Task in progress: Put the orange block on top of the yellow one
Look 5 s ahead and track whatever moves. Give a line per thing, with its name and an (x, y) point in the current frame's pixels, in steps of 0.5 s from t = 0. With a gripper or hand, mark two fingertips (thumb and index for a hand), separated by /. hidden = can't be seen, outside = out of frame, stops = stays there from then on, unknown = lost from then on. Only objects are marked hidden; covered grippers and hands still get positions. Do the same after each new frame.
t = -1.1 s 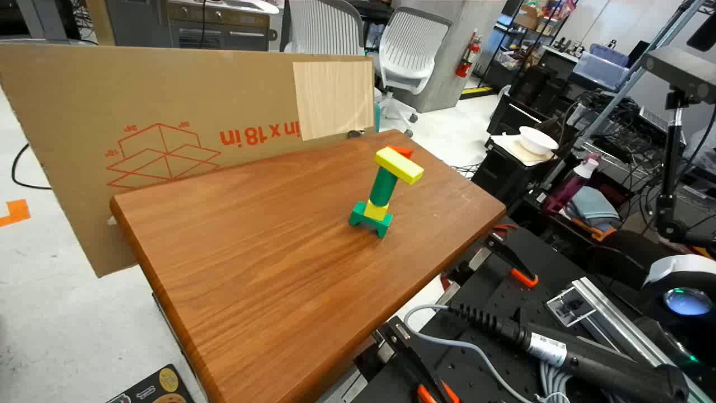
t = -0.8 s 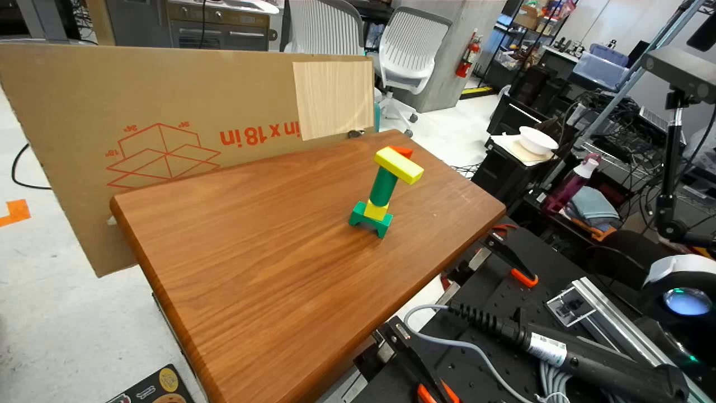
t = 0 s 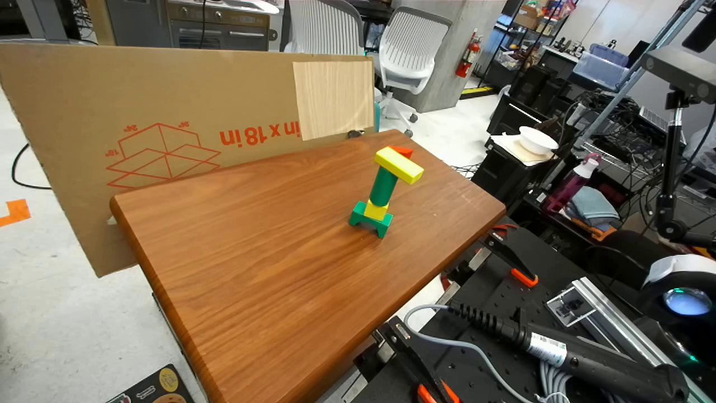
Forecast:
orange triangular block: (401, 153) (401, 153) (401, 153) (401, 153) (401, 153) (401, 153) (401, 153) (401, 153) (408, 140) (423, 108) (438, 76)
operator's hand: outside outside (685, 133)/(661, 156) (643, 138)/(614, 161) (621, 150)/(592, 165) (608, 163)/(581, 174) (604, 174)/(576, 189) (616, 174)/(588, 190) (632, 162)/(607, 179) outside outside
gripper: (698, 49)/outside (606, 75)/(619, 74) (520, 105)/(513, 114) (469, 116)/(452, 126) (433, 118)/(411, 128) (419, 139)/(398, 148) (414, 144)/(393, 154) (414, 158)/(397, 166) (410, 153)/(402, 157) (419, 110)/(412, 115) (440, 72)/(437, 77)

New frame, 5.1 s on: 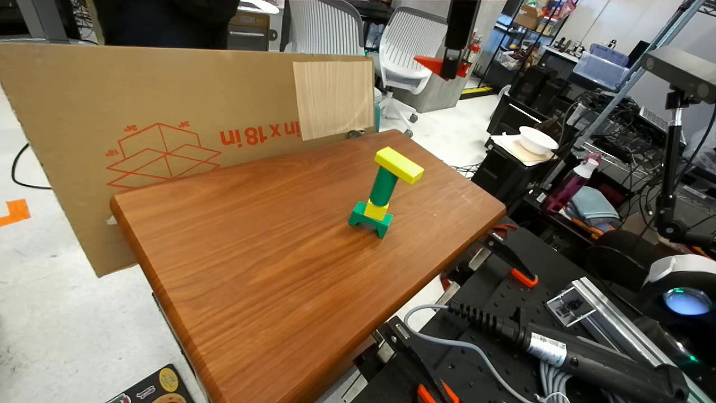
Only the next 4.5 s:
orange triangular block: (442, 67) (443, 82) (444, 97) (439, 111) (422, 124) (406, 137) (403, 142) (401, 147) stops
gripper: (450, 73)/(449, 77) (471, 88)/(475, 95) (464, 98)/(467, 106) (456, 117)/(459, 127) (433, 137)/(434, 148) (422, 138)/(422, 150) (421, 140)/(420, 152) (417, 148)/(417, 160) (416, 146)/(416, 163) (422, 121)/(422, 154)

